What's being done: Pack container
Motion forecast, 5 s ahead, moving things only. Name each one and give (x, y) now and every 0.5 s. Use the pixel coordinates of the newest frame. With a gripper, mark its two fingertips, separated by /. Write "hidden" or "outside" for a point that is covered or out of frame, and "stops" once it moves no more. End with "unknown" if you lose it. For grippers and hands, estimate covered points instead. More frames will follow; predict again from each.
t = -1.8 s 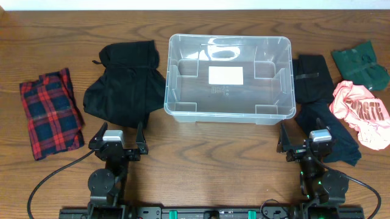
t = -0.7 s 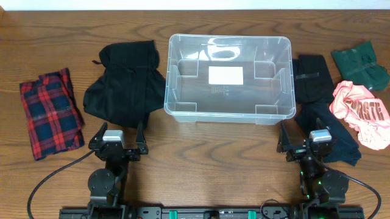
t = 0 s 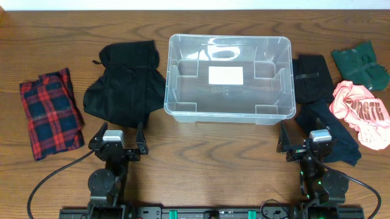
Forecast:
robot's right gripper: (281, 123)/(315, 119) (281, 123)/(315, 119) (281, 123)/(315, 119) (281, 123)/(315, 119) (295, 115)/(334, 111) (311, 102)/(353, 102) (318, 39)/(365, 33) (314, 70)/(358, 64) (317, 81)/(361, 78) (341, 71)/(384, 70) (337, 60)/(371, 56)

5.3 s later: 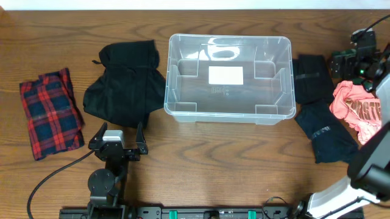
black taped folded garment: (313, 79) (313, 79) (313, 79) (313, 79) (325, 68) (332, 33) (287, 35) (230, 50) (196, 61) (197, 68) (198, 71)
robot's right gripper: (328, 61)/(356, 57) (309, 79)/(331, 78) (310, 80)/(329, 80) (316, 79)/(326, 79) (334, 62)/(339, 62) (344, 27)/(346, 27) (297, 7)/(299, 7) (222, 37)/(224, 37) (203, 57)/(205, 57) (203, 65)/(205, 66) (195, 62)/(214, 68)

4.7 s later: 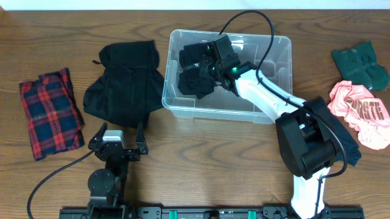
black taped folded garment: (197, 70) (199, 72) (200, 74) (200, 74) (200, 74) (200, 74) (200, 74) (200, 74) (201, 75) (202, 75) (206, 77)
robot's right gripper: (203, 65)/(206, 66) (193, 63)/(216, 67) (199, 62)/(227, 58) (262, 81)/(262, 81) (275, 94)/(275, 94) (288, 90)/(288, 90) (284, 90)/(284, 90) (284, 91)/(284, 91) (286, 90)/(286, 90) (290, 88)/(290, 88) (290, 88)/(290, 88)

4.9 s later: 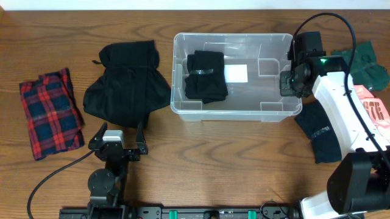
navy taped folded garment: (327, 133) (327, 133) (327, 133) (327, 133) (327, 133) (325, 132) (317, 130) (307, 128) (305, 128) stops
robot's right gripper: (291, 87)/(291, 87) (303, 78)/(304, 78) (355, 93)/(355, 93) (372, 134)/(372, 134) (369, 141)/(369, 141) (361, 144)/(361, 144) (343, 144)/(343, 144) (323, 147)/(323, 147) (345, 117)/(350, 124) (326, 103)/(342, 113) (308, 112)/(324, 119)

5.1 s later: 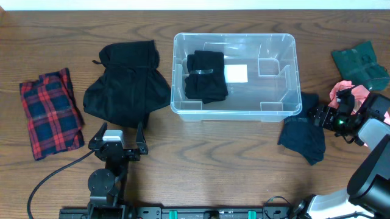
navy taped folded garment: (303, 128) (303, 128) (303, 128) (301, 129) (300, 130) (300, 130) (300, 130) (300, 130) (300, 131) (313, 111) (283, 74)
robot's right gripper: (308, 112)/(323, 117) (306, 112)/(320, 118) (303, 115)/(321, 120) (301, 113)/(321, 119) (305, 116)/(325, 122) (304, 117)/(323, 122) (300, 118)/(319, 121) (301, 118)/(319, 120) (307, 119)/(308, 119) (322, 98)/(322, 98) (299, 61)/(299, 61)

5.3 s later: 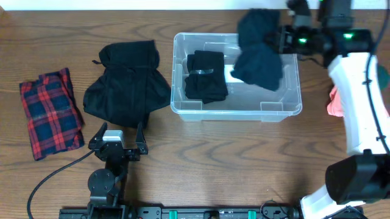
navy taped folded garment: (258, 51) (234, 54) (233, 65) (236, 76) (237, 78) (241, 81) (243, 82) stops
robot's right gripper: (262, 37)/(262, 37) (232, 41)/(233, 41) (235, 61)/(236, 61) (240, 64)/(241, 64) (239, 66)/(239, 66) (242, 67)/(258, 67) (242, 67)/(262, 62) (259, 74)/(259, 74) (253, 80)/(253, 80) (244, 77)/(244, 77) (257, 56)/(258, 56)

